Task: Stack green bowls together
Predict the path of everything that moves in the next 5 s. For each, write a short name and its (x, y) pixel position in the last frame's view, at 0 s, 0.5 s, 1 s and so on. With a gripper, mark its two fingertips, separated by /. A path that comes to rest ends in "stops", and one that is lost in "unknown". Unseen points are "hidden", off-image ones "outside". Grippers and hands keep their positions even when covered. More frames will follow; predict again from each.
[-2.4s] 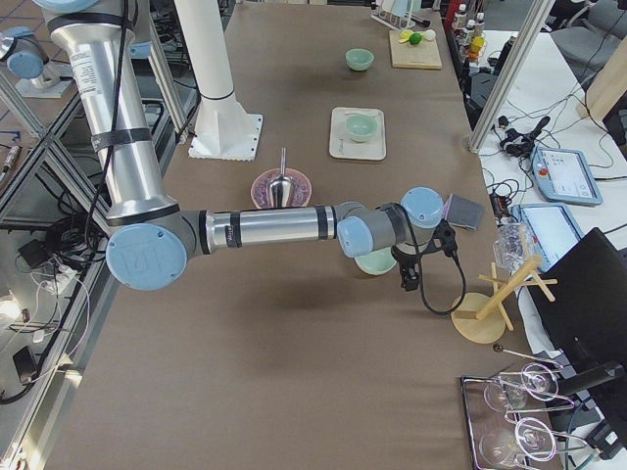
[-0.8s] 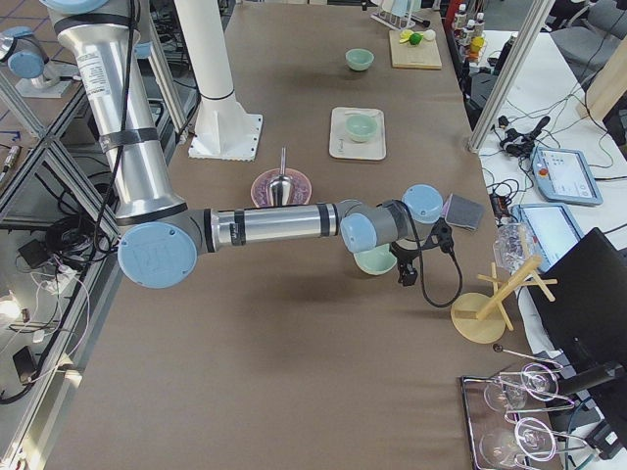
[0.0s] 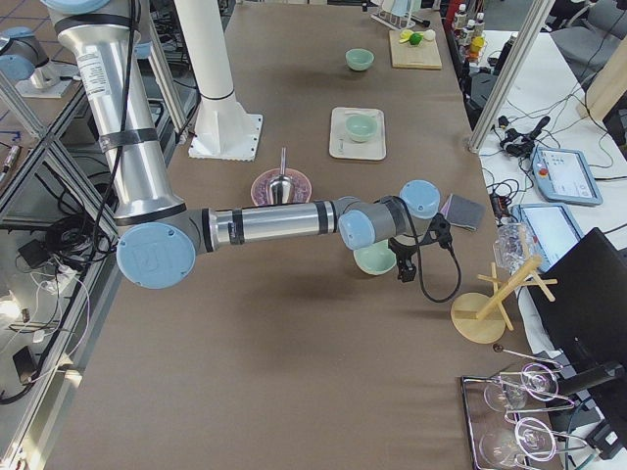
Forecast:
green bowl: (374, 255) (374, 255) (374, 255) (374, 255) (374, 255) (374, 255) (387, 226) (395, 189) (389, 159) (379, 129) (370, 124)
left gripper: (362, 11)/(366, 12) (363, 17)/(366, 18) (363, 24)/(366, 25) (364, 28)/(367, 29) (365, 31)/(368, 32) (365, 34)/(368, 35) (364, 41)/(367, 42) (362, 47)/(364, 49) (358, 51)/(359, 53) (354, 55)/(356, 57) (361, 53)/(363, 55)
right gripper: (406, 282)/(401, 275) (402, 278)/(398, 271) (399, 274)/(395, 267) (393, 274)/(390, 268) (386, 275)/(383, 269) (378, 277)/(376, 271) (389, 248)/(387, 243) (397, 211)/(395, 206) (386, 177)/(386, 173) (372, 145)/(373, 141) (361, 138)/(364, 134)

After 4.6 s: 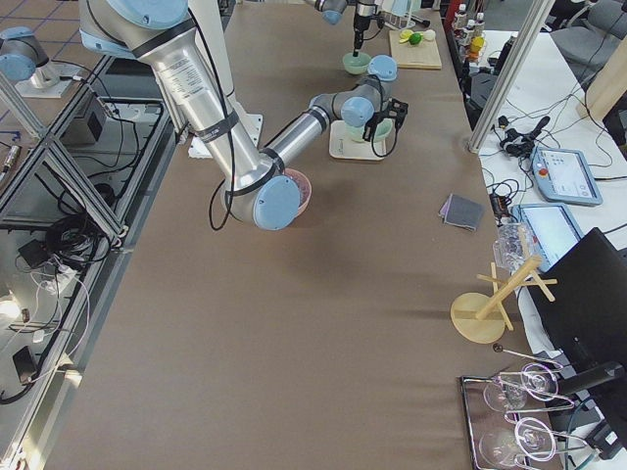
green bowl: (374, 125) (369, 124) (363, 122) stops
green bowl: (357, 63) (366, 60) (375, 58) (371, 72) (368, 86) (364, 100) (363, 107) (361, 115) stops
left gripper: (354, 56)/(356, 58) (362, 53)/(364, 55) (370, 51)/(372, 53) (366, 65)/(368, 67) (362, 78)/(364, 80) (358, 92)/(360, 94) (362, 87)/(366, 90) (365, 83)/(373, 86) (371, 68)/(379, 70) outside outside
right gripper: (366, 141)/(368, 138) (360, 137)/(363, 134) (354, 135)/(358, 130) (365, 150)/(369, 145) (375, 165)/(380, 160) (386, 180)/(391, 174) (391, 191)/(394, 185) (395, 201)/(398, 195) (403, 222)/(404, 216) (411, 260)/(409, 254) (419, 298)/(414, 291)

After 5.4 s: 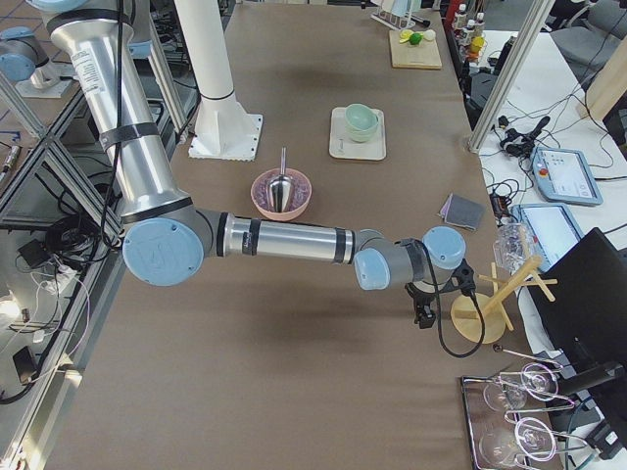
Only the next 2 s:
right gripper: (425, 329)/(418, 322) (427, 327)/(420, 320) (429, 325)/(422, 318) (418, 328)/(412, 320) (406, 332)/(401, 324)

